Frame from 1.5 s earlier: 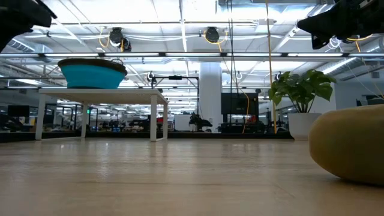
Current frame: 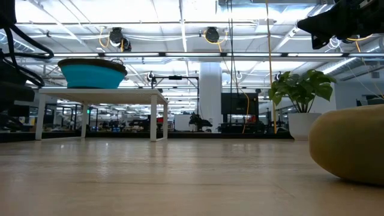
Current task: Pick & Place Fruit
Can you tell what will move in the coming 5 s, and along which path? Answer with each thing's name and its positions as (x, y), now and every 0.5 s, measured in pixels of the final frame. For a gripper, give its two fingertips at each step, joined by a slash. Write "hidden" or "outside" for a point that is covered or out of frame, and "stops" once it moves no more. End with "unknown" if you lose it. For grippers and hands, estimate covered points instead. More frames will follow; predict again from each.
red fruit: hidden hidden hidden (37, 49) (90, 4) hidden hidden hidden hidden hidden (106, 6)
robot's left gripper: outside outside outside (44, 73)/(63, 55) outside outside outside outside outside outside (105, 11)/(116, 5)
robot's right gripper: (298, 26)/(298, 26) (298, 26)/(298, 26) (298, 26)/(298, 26) (298, 26)/(298, 26) (298, 26)/(298, 26) (298, 26)/(298, 26) (298, 26)/(298, 26) (298, 26)/(298, 26) (297, 46)/(297, 46) stops

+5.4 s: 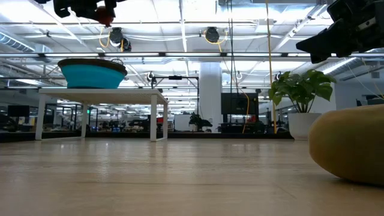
red fruit: (105, 16) (106, 17) (118, 24) (127, 44) (117, 53) (110, 60) hidden hidden hidden hidden hidden
robot's left gripper: (103, 18)/(115, 14) (103, 19)/(115, 16) (117, 26)/(128, 21) (128, 46)/(137, 42) (116, 58)/(126, 55) (109, 68)/(119, 65) (110, 74)/(121, 72) (108, 75)/(123, 72) (115, 45)/(130, 38) (131, 24)/(140, 16) (146, 5)/outside
robot's right gripper: (296, 47)/(296, 47) (296, 47)/(296, 47) (296, 47)/(296, 47) (296, 47)/(296, 47) (296, 47)/(296, 47) (296, 48)/(296, 48) (292, 52)/(292, 52) (292, 52)/(292, 52) (292, 52)/(292, 52) (309, 38)/(309, 38) (310, 39)/(310, 39)

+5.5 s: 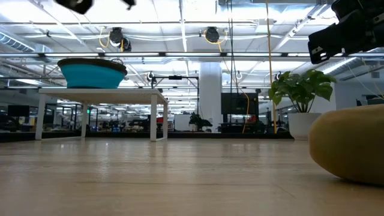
robot's left gripper: (134, 7)/(134, 7) (2, 20)/(2, 20) outside outside outside outside outside outside outside (20, 91)/outside outside

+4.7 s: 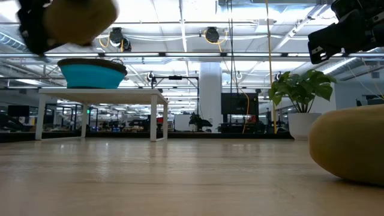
yellow-brown oval fruit: (80, 16) hidden hidden hidden hidden (174, 0) (180, 18) (177, 24) (154, 35) (110, 50) (85, 50)
robot's left gripper: (88, 45)/(81, 5) outside outside outside outside outside (183, 32)/(189, 9) (180, 34)/(188, 18) (152, 41)/(162, 34) (108, 54)/(121, 53) (74, 53)/(89, 56)

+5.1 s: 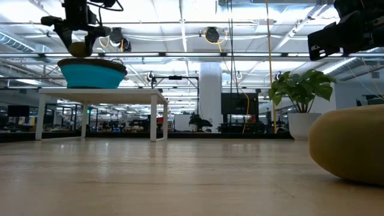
robot's left gripper: (74, 53)/(90, 56) (75, 67)/(90, 71) (74, 70)/(89, 74) (73, 69)/(90, 74) (79, 58)/(99, 62) (90, 48)/(110, 46) (114, 29)/(122, 24) (134, 10)/(136, 8) (131, 23)/(131, 23) (112, 27)/(112, 27) (93, 33)/(93, 33)
robot's right gripper: (308, 38)/(308, 38) (308, 38)/(308, 38) (303, 42)/(303, 42) (303, 42)/(303, 42) (302, 36)/(302, 36) (305, 23)/(305, 23) (310, 8)/(310, 8) outside outside outside outside

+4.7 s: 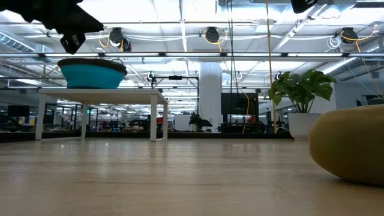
robot's left gripper: (103, 27)/(103, 27) (88, 35)/(88, 34) (84, 32)/(84, 31) stops
robot's right gripper: outside outside outside outside outside/(346, 7) outside/(352, 5) outside/(333, 62) outside/(347, 75) outside/(372, 70) outside/(323, 76) outside/(313, 115)

